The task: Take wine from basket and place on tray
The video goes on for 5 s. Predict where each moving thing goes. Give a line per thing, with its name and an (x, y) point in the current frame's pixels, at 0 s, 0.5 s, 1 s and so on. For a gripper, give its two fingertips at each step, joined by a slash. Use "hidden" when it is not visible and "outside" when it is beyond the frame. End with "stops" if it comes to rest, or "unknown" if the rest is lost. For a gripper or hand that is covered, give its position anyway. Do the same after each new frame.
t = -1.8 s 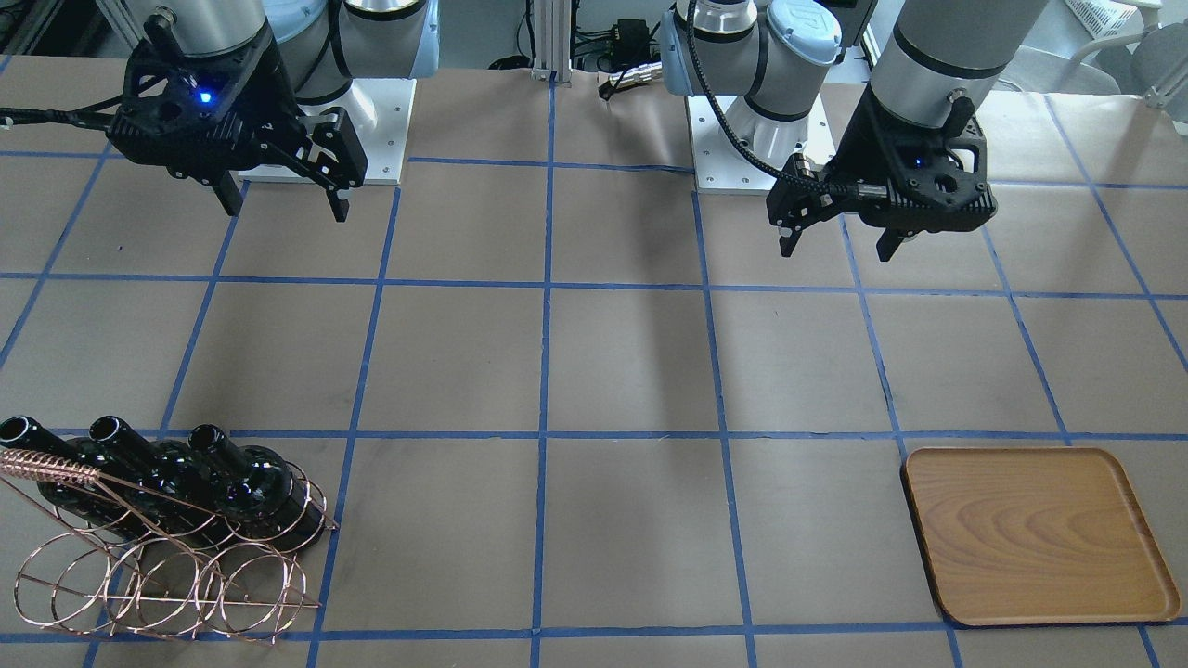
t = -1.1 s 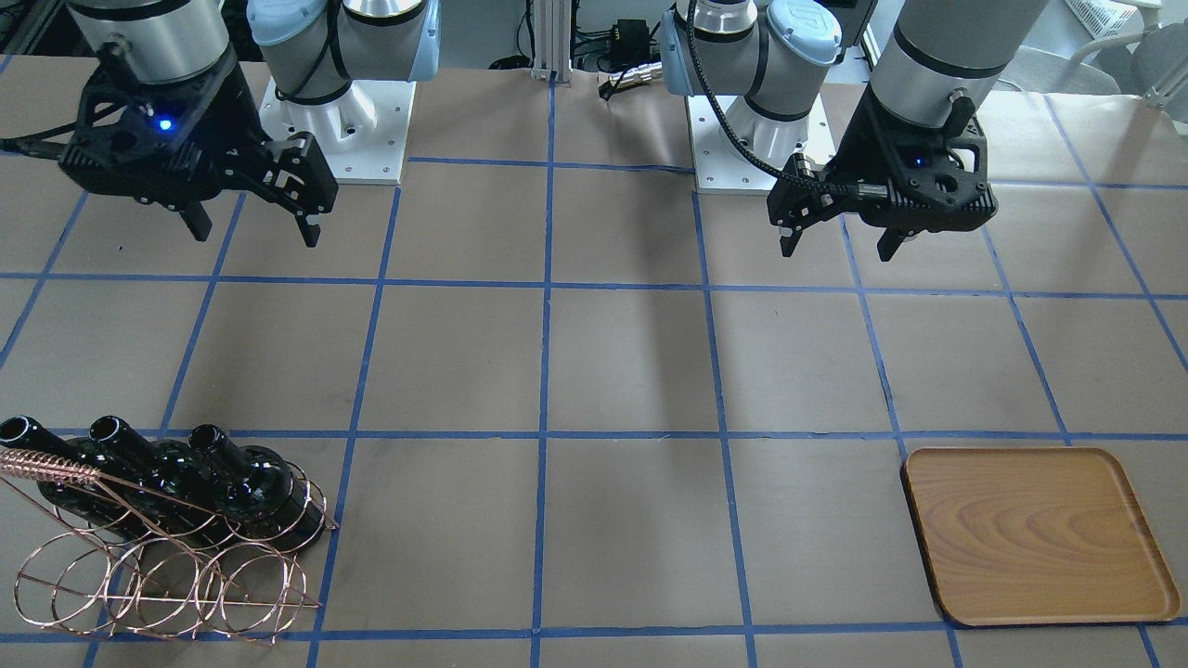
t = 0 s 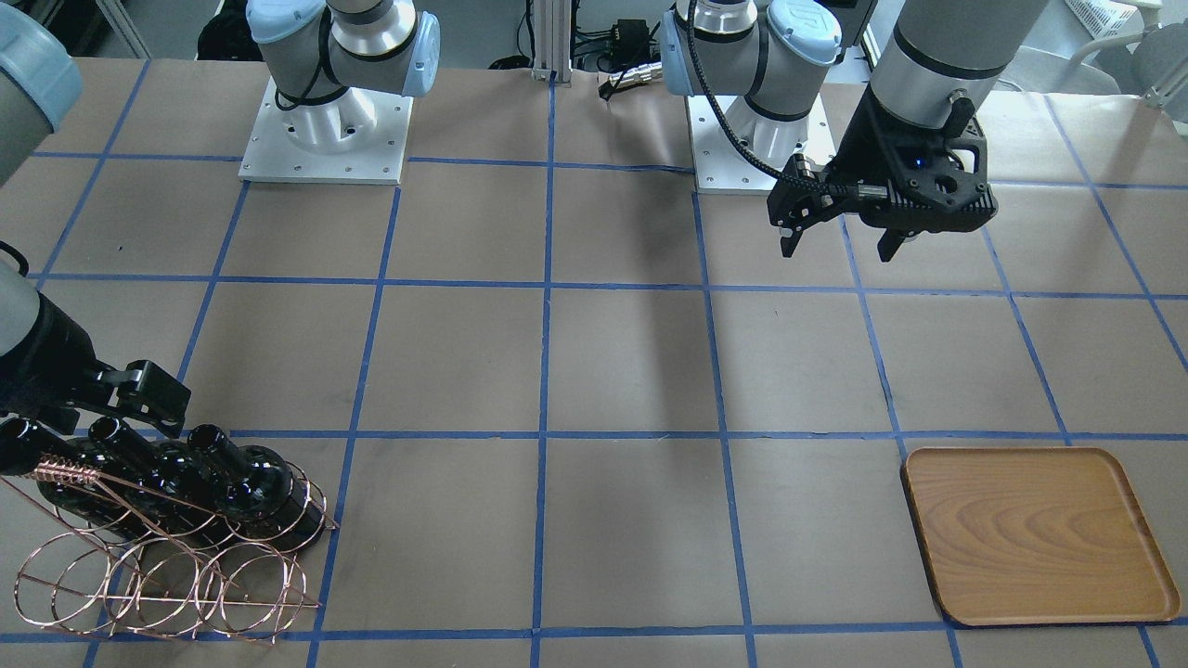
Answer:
dark wine bottle: (165, 481) (165, 481) (165, 481) (161, 474) (160, 440) (267, 372) (373, 305) (474, 260) (566, 257) (659, 253) (683, 255)
robot's left gripper: (877, 255)/(788, 251) (876, 255)/(788, 251) (876, 255)/(787, 251) (876, 255)/(787, 251) (876, 255)/(787, 251) (888, 257)/(800, 254) (896, 256)/(809, 255) (924, 257)/(837, 258) (1005, 266)/(918, 263) (1052, 269)/(967, 265) (1060, 270)/(975, 265)
robot's right gripper: (173, 427)/(72, 424) (183, 440)/(91, 437) (167, 446)/(120, 445) (147, 440)/(112, 438) (110, 376)/(71, 373) (139, 248)/(101, 244) (329, 199)/(299, 191) (512, 214)/(486, 204) (626, 207)/(602, 198) (693, 193)/(669, 184) (722, 193)/(698, 185)

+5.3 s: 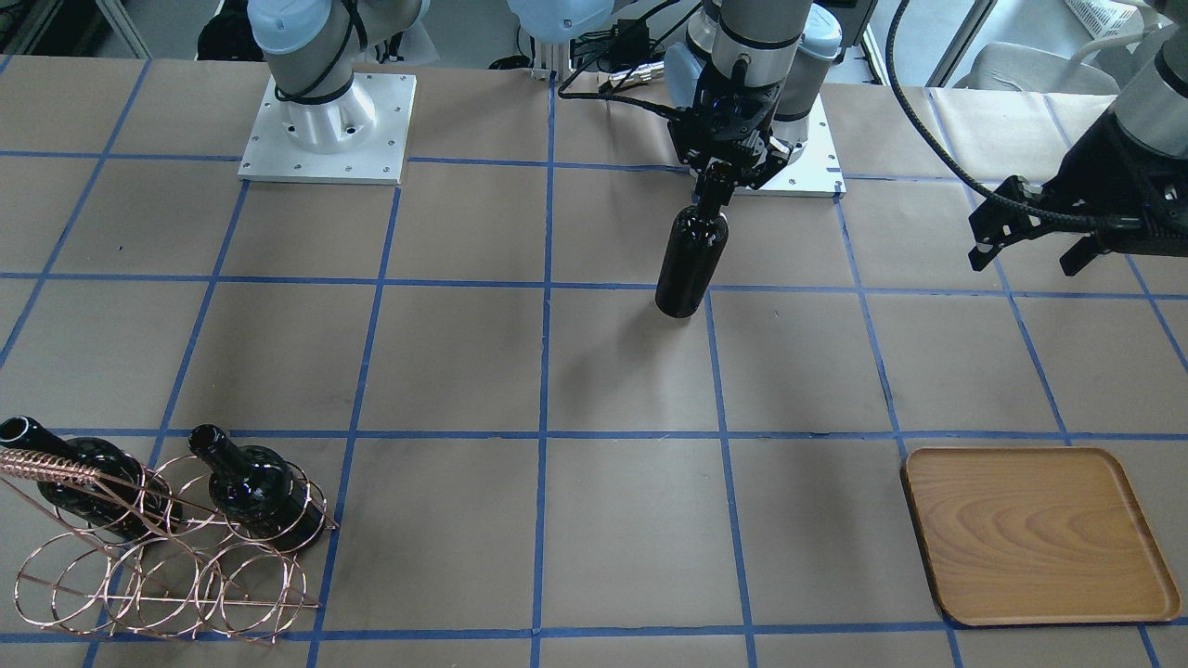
robot's left gripper: (1060, 270)/(975, 266) (1060, 270)/(975, 266) (1057, 272)/(973, 268) (1053, 273)/(969, 269) (1035, 278)/(950, 271) (955, 264)/(870, 258) (821, 224)/(739, 220) (781, 206)/(707, 201) (764, 210)/(695, 205) (753, 211)/(690, 206) (741, 210)/(698, 207)
robot's right gripper: (724, 198)/(700, 190) (732, 199)/(709, 190) (733, 201)/(708, 193) (758, 195)/(691, 175) (704, 161)/(625, 145) (534, 161)/(439, 150) (375, 122)/(271, 121) (354, 120)/(252, 120) stops

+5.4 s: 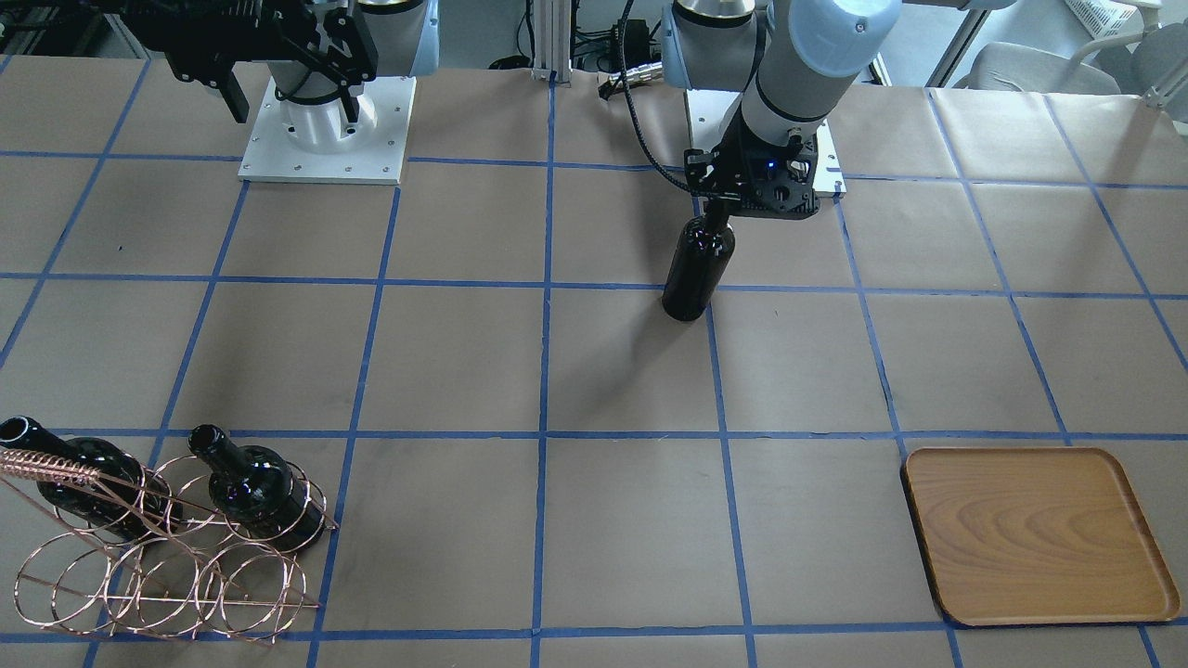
dark wine bottle: (698, 262) (765, 300) (831, 339) (898, 377) (1021, 440) (1068, 472) (1095, 495) (1096, 504) (1097, 512) stops
robot's left gripper: (735, 208)/(703, 206) (734, 207)/(709, 206) (796, 223)/(768, 222) (951, 303)/(920, 300) (1095, 377)/(1063, 372) (1166, 412)/(1134, 407) (1172, 443)/(1140, 438) (1179, 446)/(1138, 439) outside/(1134, 400) (1150, 320)/(1058, 312) (1005, 245)/(911, 243)

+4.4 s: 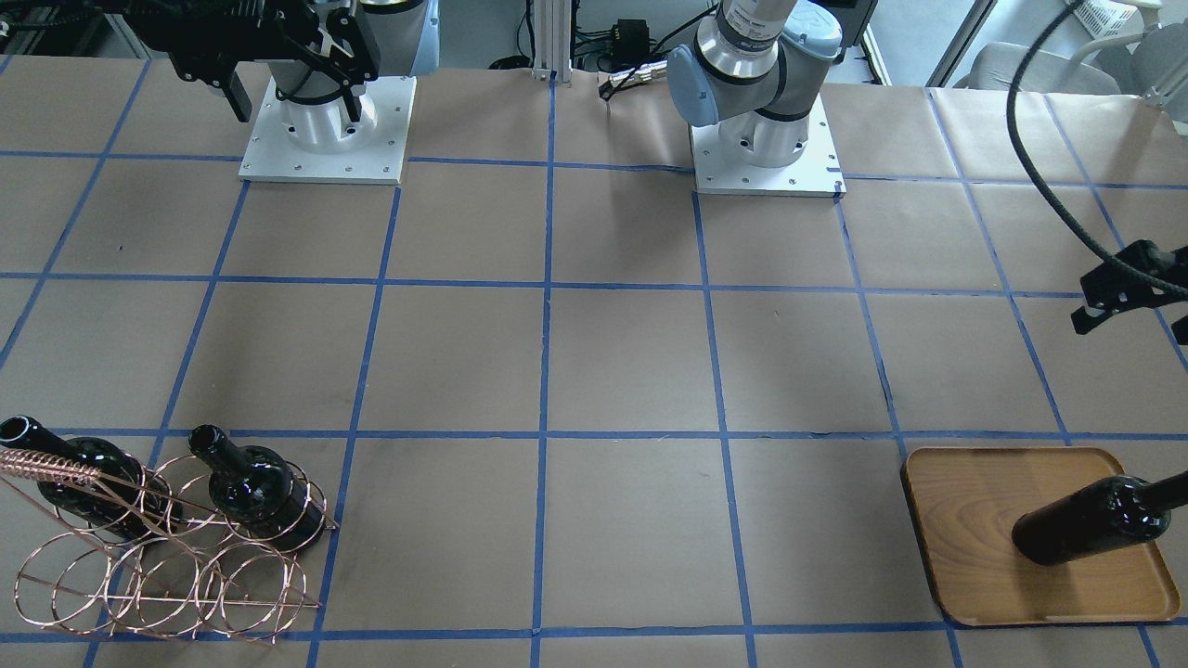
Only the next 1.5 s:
robot's left gripper: (1169, 334)/(1076, 326) (1030, 253)/(936, 251) (918, 216)/(827, 211) (878, 209)/(789, 203)

